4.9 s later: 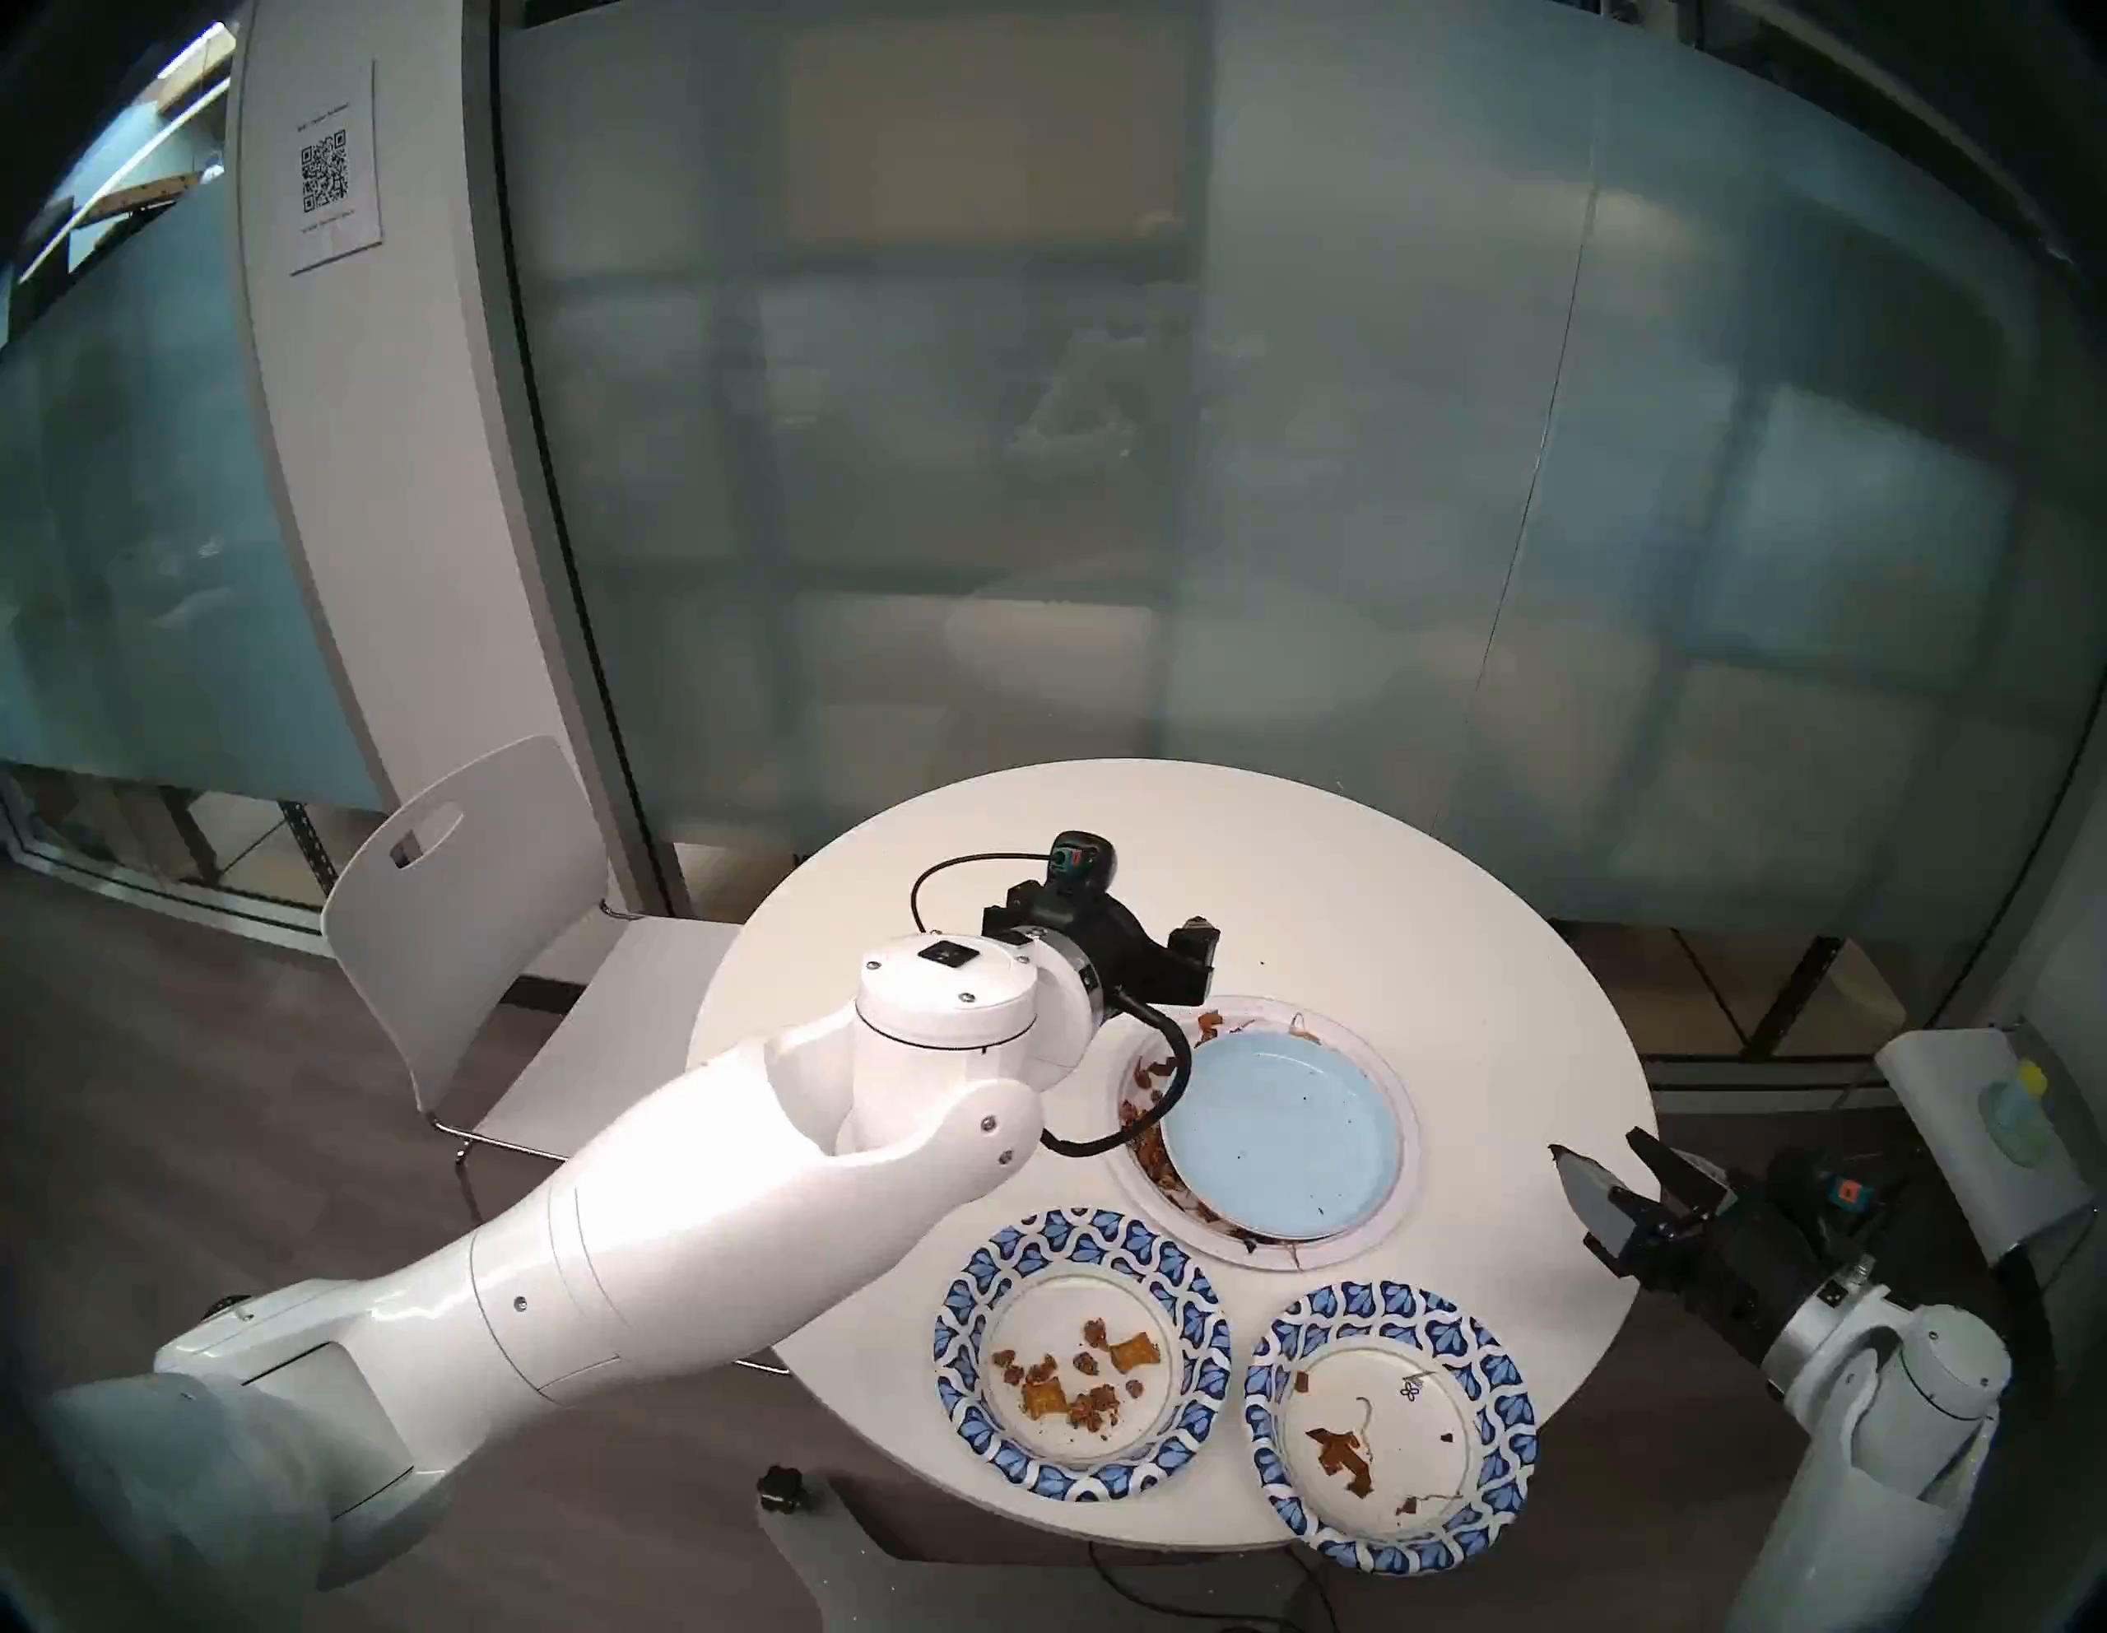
blue patterned paper plate: [1389, 1426] [1389, 1426] [1389, 1426] [1389, 1426] [1389, 1426] [1389, 1426] [1389, 1426] [1394, 1421] [1406, 1409] [1417, 1404] [1454, 1374]
robot's left gripper: [1096, 892]/[1194, 917] [1029, 901]/[1128, 931] [982, 892]/[1082, 922] [949, 892]/[1049, 921] [928, 893]/[1027, 919] [921, 892]/[1021, 918] stops
robot's right gripper: [1624, 1144]/[1551, 1152] [1597, 1205]/[1521, 1235] [1600, 1311]/[1524, 1353] [1573, 1355]/[1500, 1395] [1561, 1359]/[1491, 1395] [1537, 1355]/[1469, 1389] [1509, 1341]/[1443, 1376] [1497, 1334]/[1435, 1370] [1488, 1337]/[1434, 1369] [1474, 1343]/[1456, 1354] [1533, 1310]/[1523, 1313]

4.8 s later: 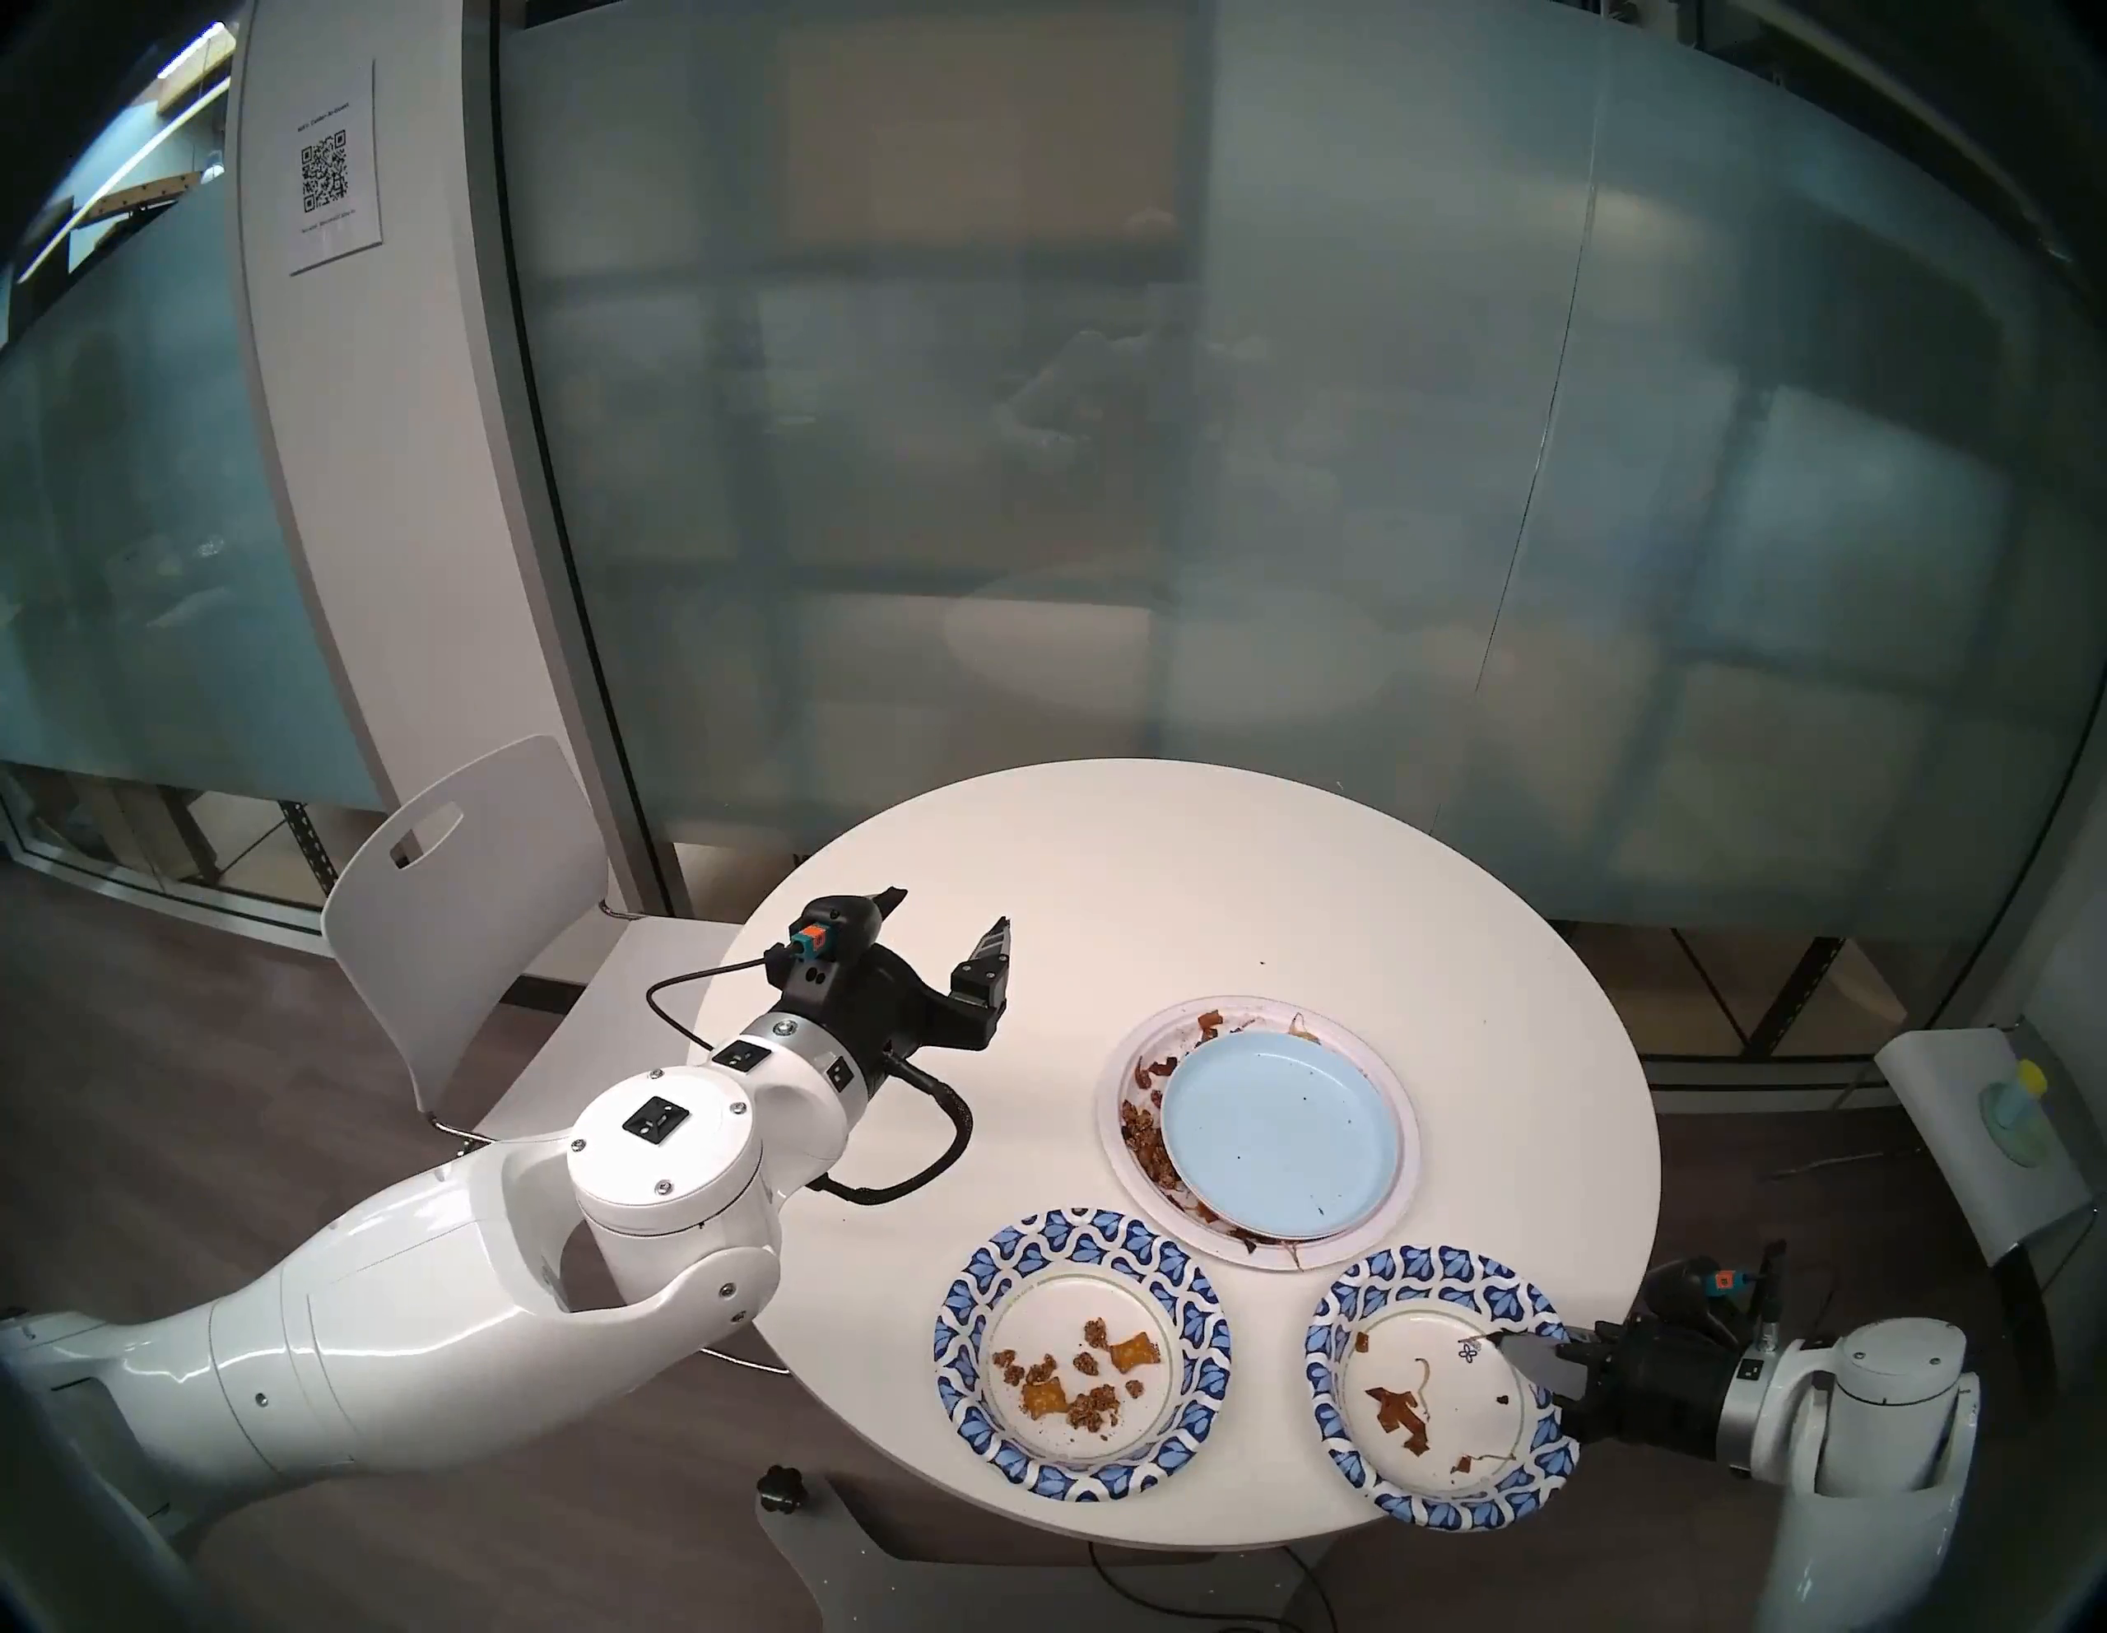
blue patterned paper plate: [1445, 1386] [1468, 1356] [1444, 1288] [1402, 1206] [1358, 1144] [1309, 1104] [1286, 1099] stops
robot's left gripper: [903, 893]/[1002, 918] [915, 899]/[1014, 925] [919, 902]/[1018, 928] [903, 902]/[1002, 929] [890, 904]/[988, 932] [877, 904]/[976, 929] [868, 901]/[967, 926] [874, 899]/[973, 925] [884, 894]/[982, 921] [904, 907]/[997, 945] [881, 975]/[964, 1027]
robot's right gripper: [1510, 1328]/[1499, 1333] [1532, 1294]/[1524, 1296] [1502, 1234]/[1496, 1235] [1447, 1141]/[1442, 1141] [1400, 1087]/[1395, 1087] [1351, 1048]/[1346, 1049] [1318, 1057]/[1312, 1058] [1340, 1038]/[1311, 1048] [1385, 1030]/[1338, 1048] [1462, 1027]/[1412, 1047] [1479, 1030]/[1428, 1057]

